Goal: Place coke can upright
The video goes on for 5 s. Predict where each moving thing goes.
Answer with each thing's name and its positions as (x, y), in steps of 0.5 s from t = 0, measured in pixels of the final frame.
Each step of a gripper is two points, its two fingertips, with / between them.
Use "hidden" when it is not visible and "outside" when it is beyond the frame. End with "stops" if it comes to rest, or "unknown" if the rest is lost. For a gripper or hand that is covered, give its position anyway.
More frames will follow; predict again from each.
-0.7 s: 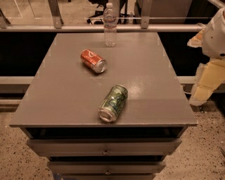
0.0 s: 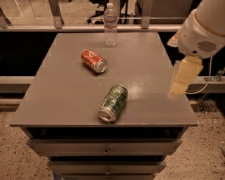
red coke can: (94, 61) (94, 61) (94, 61) (94, 61) (94, 61) (94, 61) (94, 61) (94, 61) (94, 61) (96, 58) (102, 51)
robot gripper: (173, 97)/(170, 43) (147, 89)/(149, 40) (121, 81)/(128, 37) (101, 73)/(112, 33) (92, 67)/(105, 31) (83, 66)/(103, 36) (78, 67)/(103, 41) (77, 67)/(102, 46) (79, 67)/(99, 51) (85, 63)/(98, 49) (89, 54)/(102, 42)

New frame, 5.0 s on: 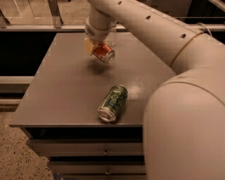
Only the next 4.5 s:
red coke can: (102, 51) (114, 44) (126, 37) (139, 43) (144, 48) (142, 52) (142, 54) (141, 55) (140, 56) (140, 56)
robot gripper: (89, 54)/(102, 42) (101, 46)/(112, 33) (114, 38)/(121, 24) (128, 44)/(136, 28) (134, 49)/(141, 33) (133, 51)/(141, 36) (134, 52)/(142, 38) (134, 54)/(143, 40) (131, 59)/(143, 44) (139, 69)/(153, 40)

